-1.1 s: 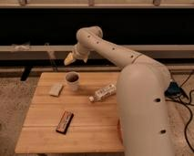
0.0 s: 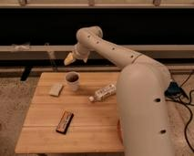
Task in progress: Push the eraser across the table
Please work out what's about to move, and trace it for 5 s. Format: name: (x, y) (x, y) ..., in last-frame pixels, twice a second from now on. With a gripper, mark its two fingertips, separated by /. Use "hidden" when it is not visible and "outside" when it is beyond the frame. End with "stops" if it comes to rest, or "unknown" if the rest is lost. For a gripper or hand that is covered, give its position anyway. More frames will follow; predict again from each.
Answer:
robot's right gripper: (82, 63)/(65, 66) (82, 63)/(65, 66) (82, 63)/(65, 66) (83, 66)/(65, 70) (80, 81)/(62, 88) (77, 94)/(65, 101) (71, 102)/(70, 103) (72, 107)/(71, 107) (71, 109)/(70, 110) (70, 111)/(69, 111) (68, 113)/(67, 114)

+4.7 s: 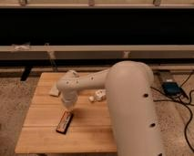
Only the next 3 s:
black eraser with orange label: (65, 122) (62, 127) (59, 132) (55, 137) (52, 142) (50, 144) (48, 146)
robot's right gripper: (69, 112)/(68, 112) (67, 115)/(66, 116) (65, 121)/(64, 122) (61, 127)/(60, 128) (57, 131)/(57, 132) (54, 136)/(53, 138) (54, 130)/(52, 133)

